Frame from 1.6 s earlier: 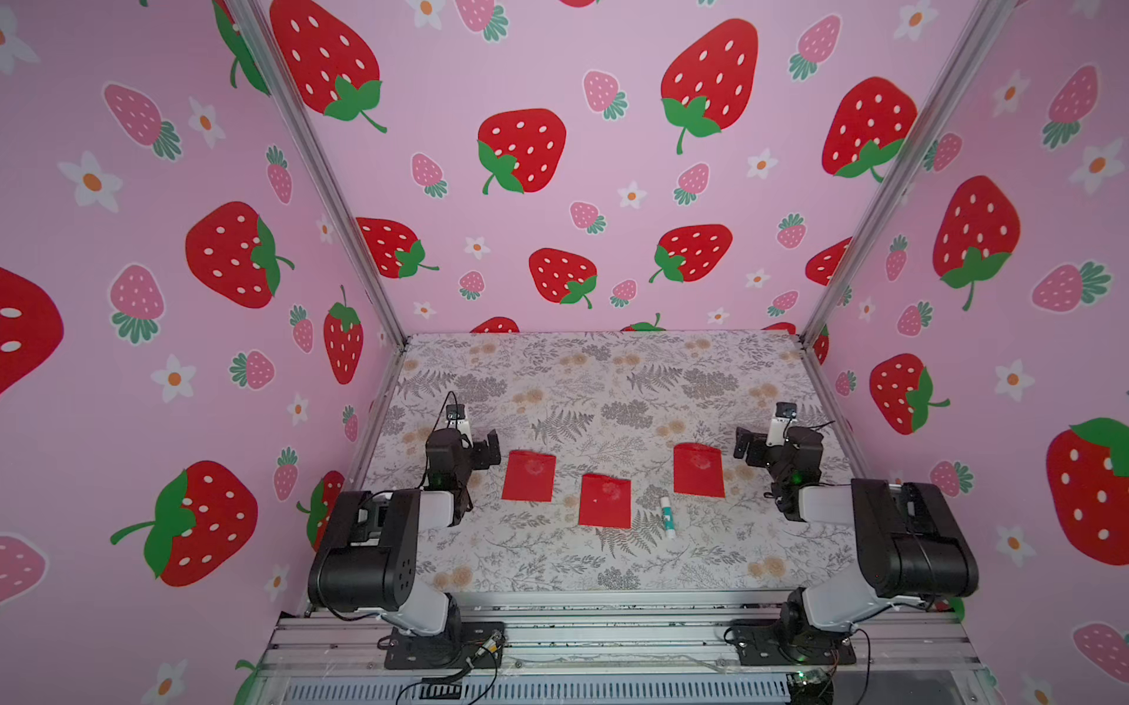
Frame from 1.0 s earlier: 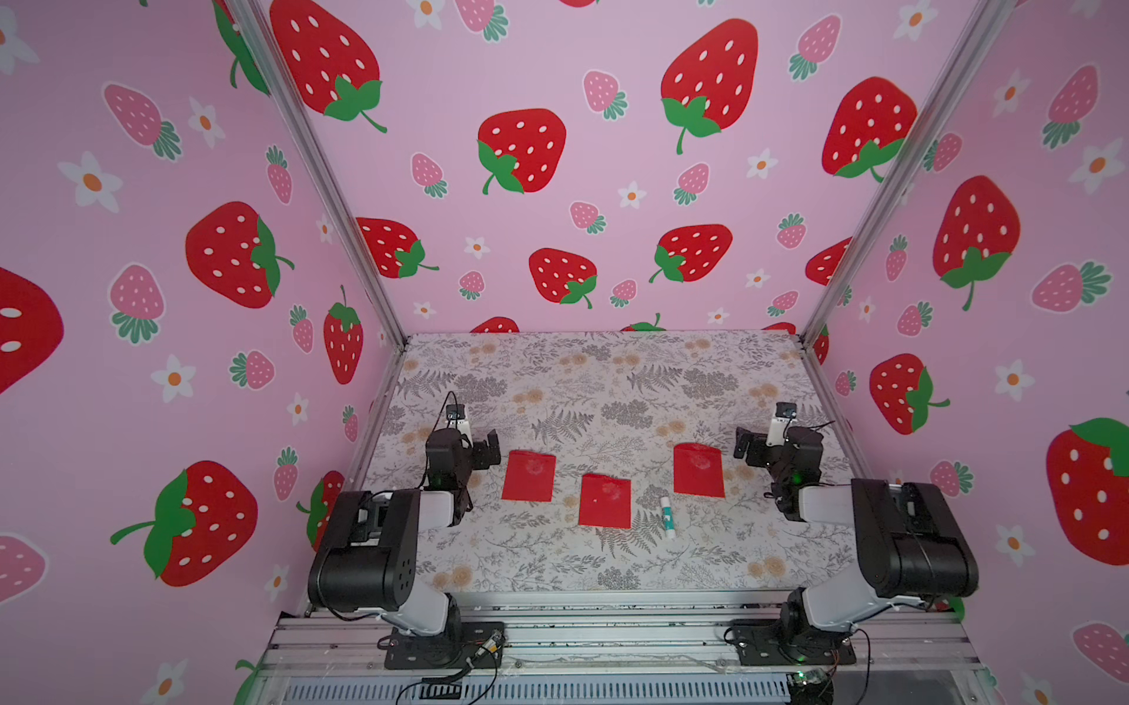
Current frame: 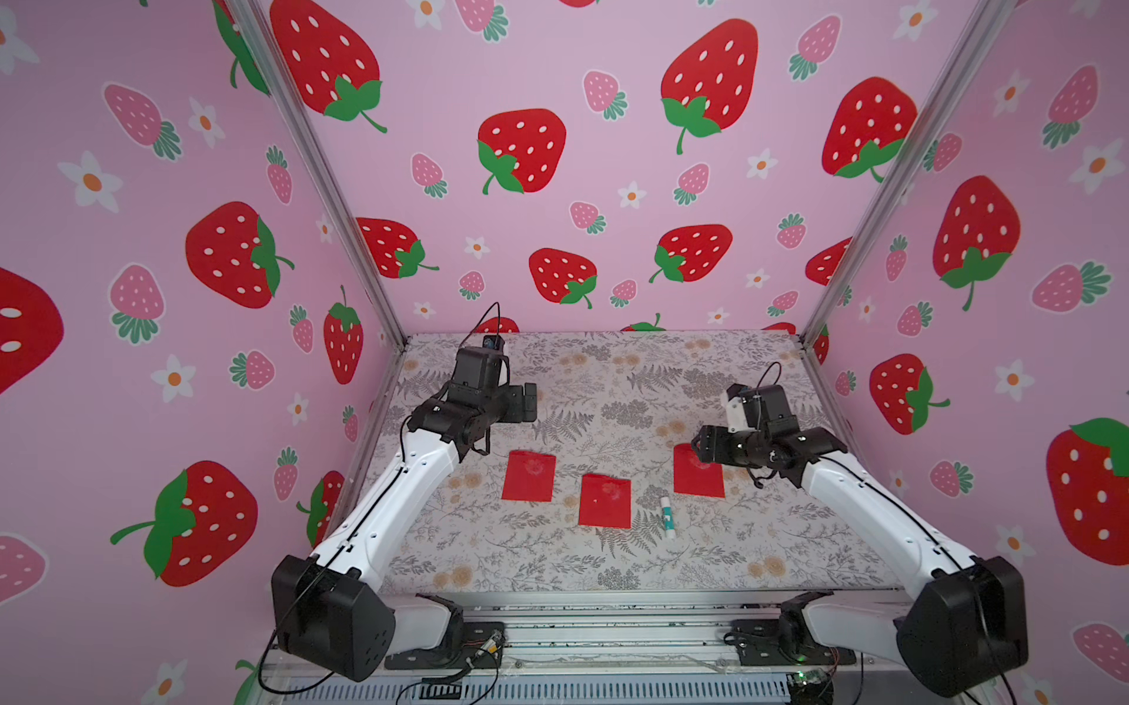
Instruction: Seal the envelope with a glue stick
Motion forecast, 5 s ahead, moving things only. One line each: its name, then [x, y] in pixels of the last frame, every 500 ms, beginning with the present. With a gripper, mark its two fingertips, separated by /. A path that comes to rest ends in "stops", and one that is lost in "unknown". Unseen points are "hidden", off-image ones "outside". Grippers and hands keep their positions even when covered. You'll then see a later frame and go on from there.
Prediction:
teal and white glue stick: [667, 513] hidden hidden hidden [676, 481] [675, 461] [666, 452] [654, 459] stops
translucent glue stick cap: [669, 531] [669, 531] [669, 531] [669, 531] hidden [670, 435] [660, 440] [646, 446] hidden hidden hidden
robot's left gripper: [488, 394]/[533, 395] [487, 407]/[530, 410] [485, 411]/[529, 414] [487, 411]/[530, 415] [498, 413]/[539, 418] [543, 408]/[577, 421] [588, 430]/[606, 450] [625, 449]/[635, 468] [642, 456]/[652, 474] [645, 457]/[654, 474] [642, 448]/[652, 465]
robot's right gripper: [694, 441]/[724, 446] [677, 497]/[700, 500] [668, 512]/[686, 514] [669, 520]/[683, 521] [676, 513]/[684, 514] [669, 470]/[677, 468] [654, 454]/[658, 449] [645, 466]/[646, 460] stops

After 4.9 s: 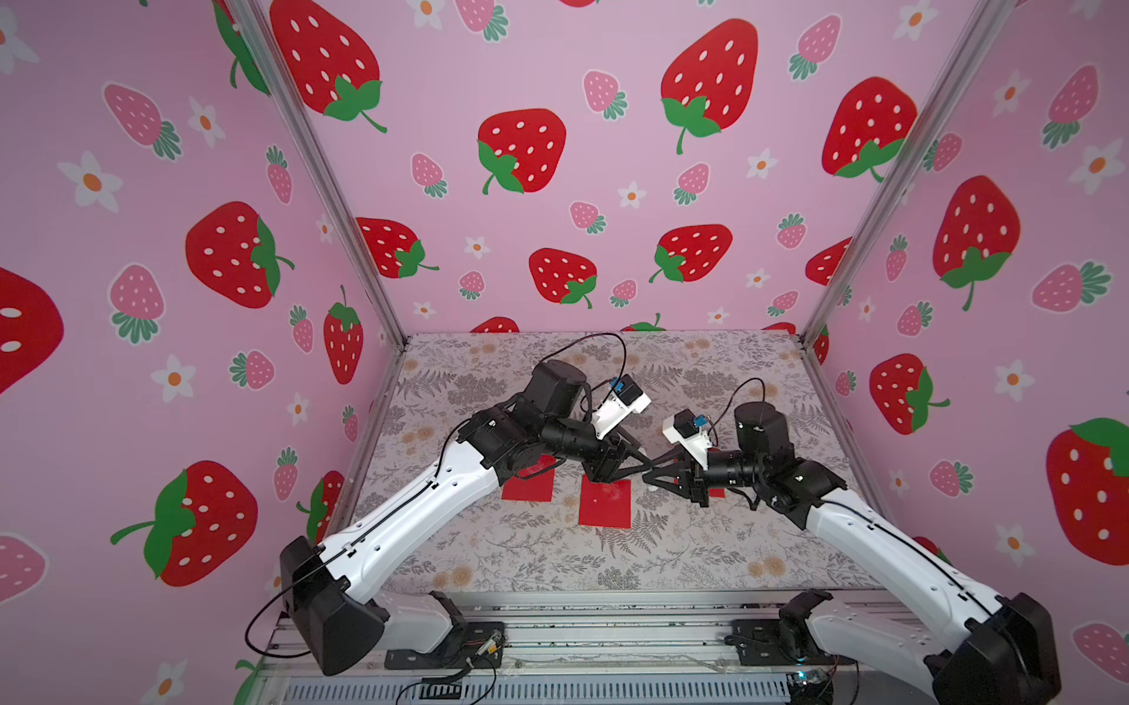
robot's left gripper: [640, 448]/[650, 465] [643, 453]/[652, 467] [642, 458]/[649, 468] [644, 460]/[648, 467] [644, 461]/[647, 466] [643, 456]/[647, 461] [636, 440]/[639, 445] [588, 409]/[594, 412] [565, 415]/[571, 417] [564, 418]/[569, 420] [561, 423]/[571, 425]

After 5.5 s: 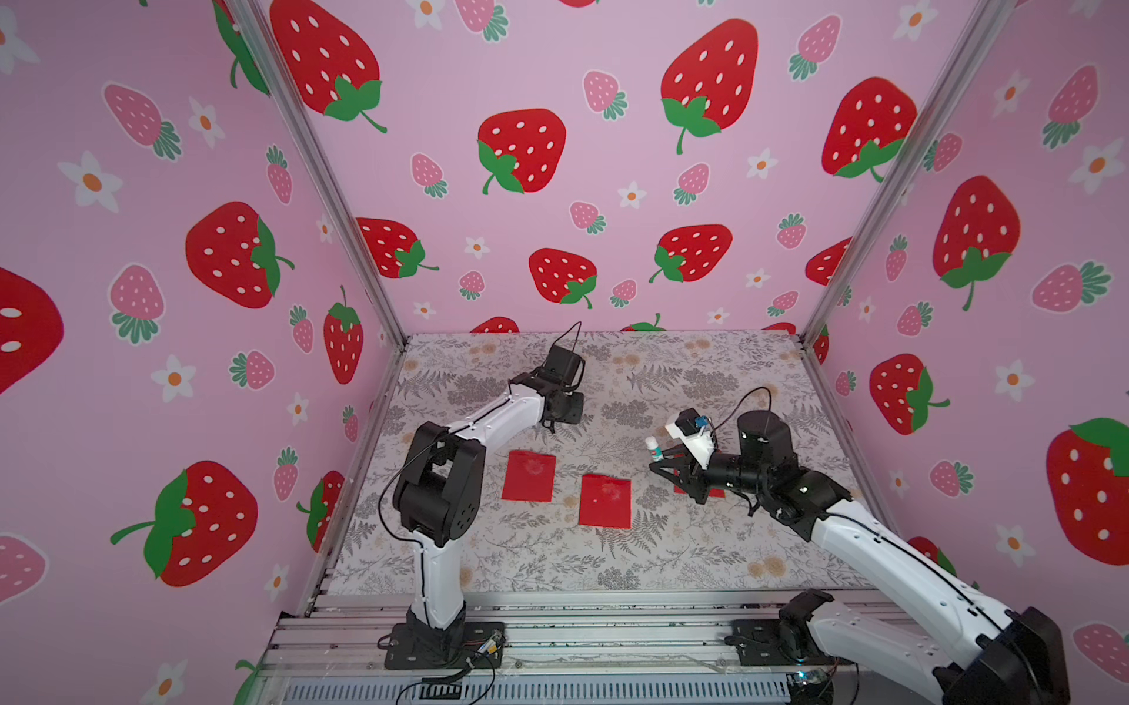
teal and white glue stick: [658, 455] [667, 435] [672, 425] stops
robot's left gripper: [559, 409]/[576, 411] [595, 381]/[610, 386] [635, 404]/[644, 422] [654, 422]/[658, 440] [669, 424]/[672, 440] [672, 420]/[676, 438] [671, 414]/[678, 437] [672, 414]/[677, 431] stops
robot's right gripper: [649, 461]/[653, 454] [657, 441]/[661, 435] [659, 429]/[664, 422] stops

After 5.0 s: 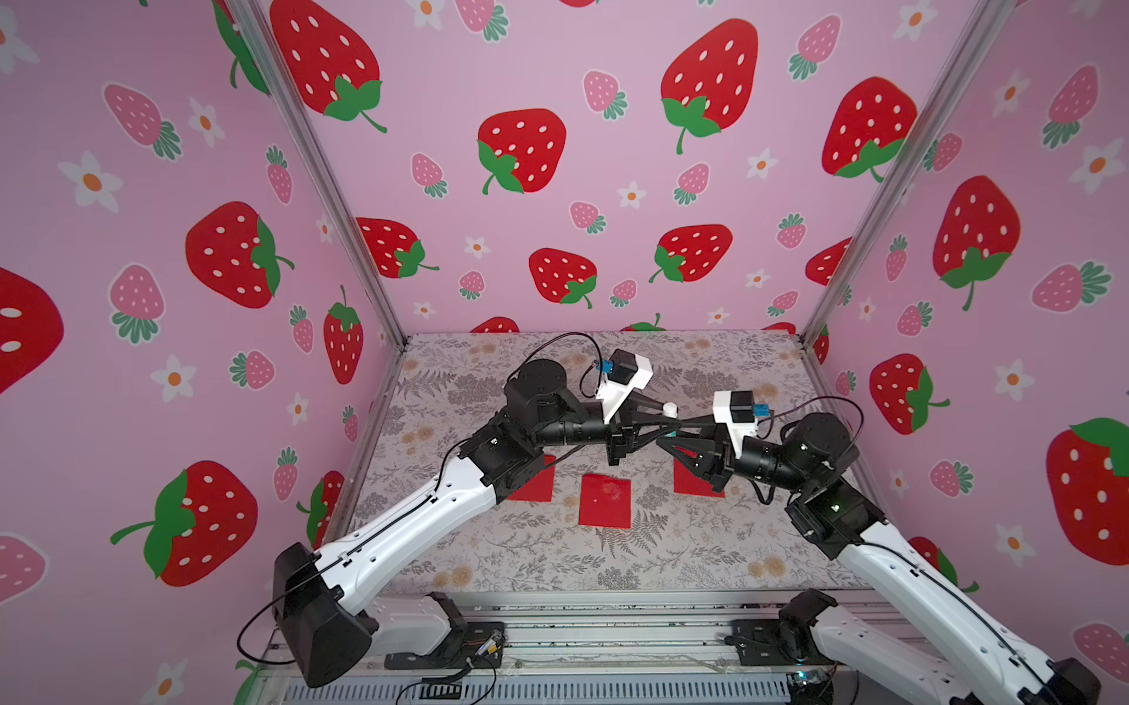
teal and white glue stick: [670, 423] [671, 422] [672, 421] [674, 421] [677, 418] [677, 383] [670, 354] [667, 343] [667, 342] [665, 344] [653, 360]
robot's left gripper: [678, 415]/[680, 423] [678, 412]/[682, 426] [677, 412]/[681, 425] [679, 413]/[683, 427] [681, 411]/[683, 419] [678, 371]/[683, 377] [667, 340]/[672, 344] [664, 330]/[667, 333] [664, 328]/[668, 332] [663, 326]/[667, 330] [654, 347]/[656, 354]
robot's right gripper: [656, 433]/[659, 421] [657, 430]/[659, 421] [658, 429]/[661, 420] [659, 430]/[662, 421] [659, 431]/[666, 410] [668, 394]/[683, 370] [668, 372]/[683, 348] [673, 368]/[687, 346] [668, 369]/[680, 347] [673, 357]/[678, 347] [658, 377]/[659, 369]

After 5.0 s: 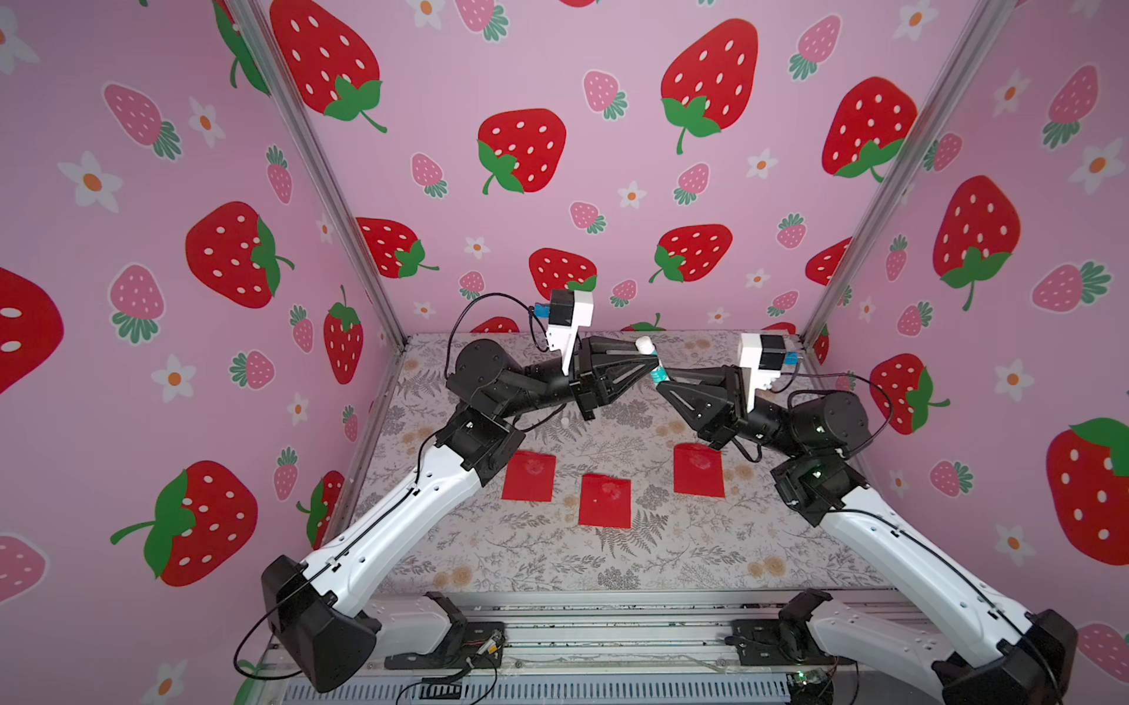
teal and white glue stick: [653, 361] [653, 388] [648, 381] [637, 360] [631, 348] [628, 343] [630, 344] [644, 378] [659, 432] [655, 391] [645, 360]
robot's left gripper: [654, 350]/[656, 357] [653, 413]/[650, 422] [650, 368]/[652, 375] [632, 340]/[635, 342] [628, 336]/[631, 338] [625, 334]/[628, 335] [625, 331]/[628, 332] [654, 365]/[654, 373] [668, 437]/[663, 446] [662, 383]/[663, 391] [646, 347]/[650, 351]
robot's right gripper: [656, 381]/[657, 373] [652, 434]/[648, 426] [661, 404]/[670, 377] [655, 368]/[674, 345] [648, 363]/[661, 342] [639, 361]/[647, 347] [638, 355]/[643, 348] [647, 392]/[647, 385] [652, 450]/[648, 440] [670, 404]/[680, 375] [651, 368]/[666, 345]

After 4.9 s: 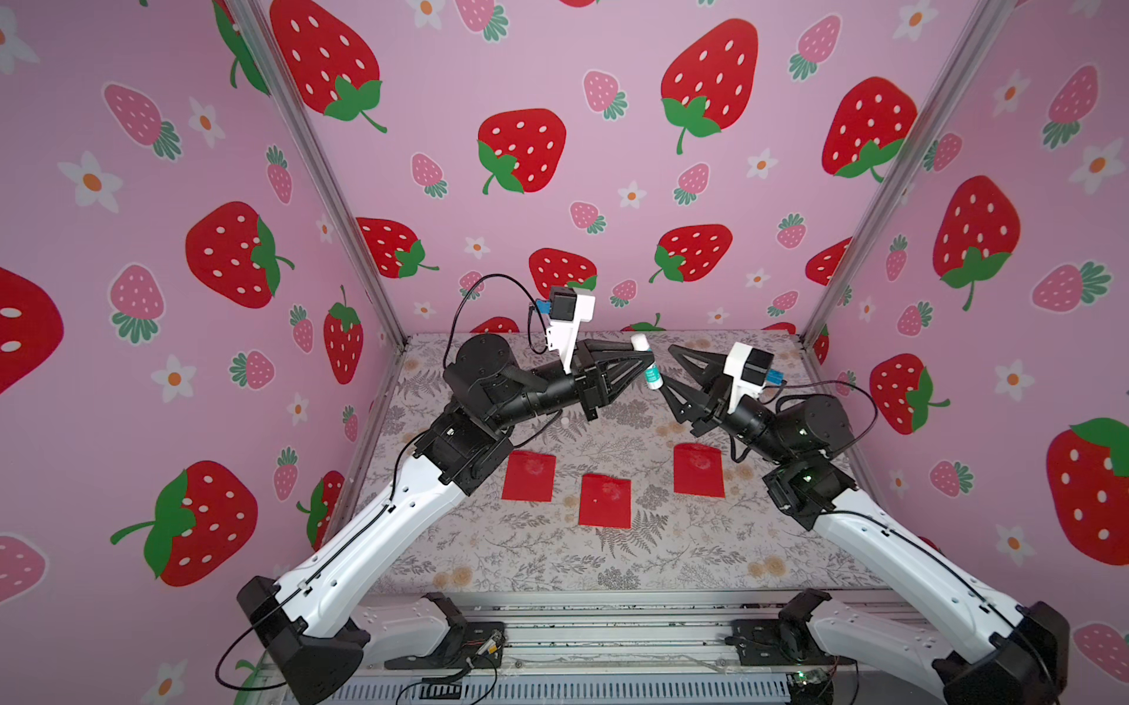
teal and white glue stick: [647, 363] [639, 350] [634, 346] [630, 343] [628, 342] [647, 390] [654, 433] [643, 397] [635, 360] [633, 353] [632, 349]
robot's left gripper: [648, 351]/[652, 355] [636, 337]/[641, 341] [633, 334]/[638, 337] [629, 333]/[634, 336] [628, 331]/[633, 335] [652, 368]/[654, 377] [659, 440]/[654, 451] [642, 388]/[644, 398] [635, 348]/[640, 354] [634, 341]/[639, 346] [632, 338]/[637, 343]
robot's right gripper: [653, 370]/[669, 347] [647, 368]/[660, 345] [636, 364]/[647, 344] [635, 360]/[643, 344] [636, 355]/[640, 347] [646, 396]/[646, 386] [649, 460]/[644, 449] [662, 420]/[667, 395] [641, 377]/[652, 356] [636, 372]/[647, 352] [633, 373]/[643, 352]

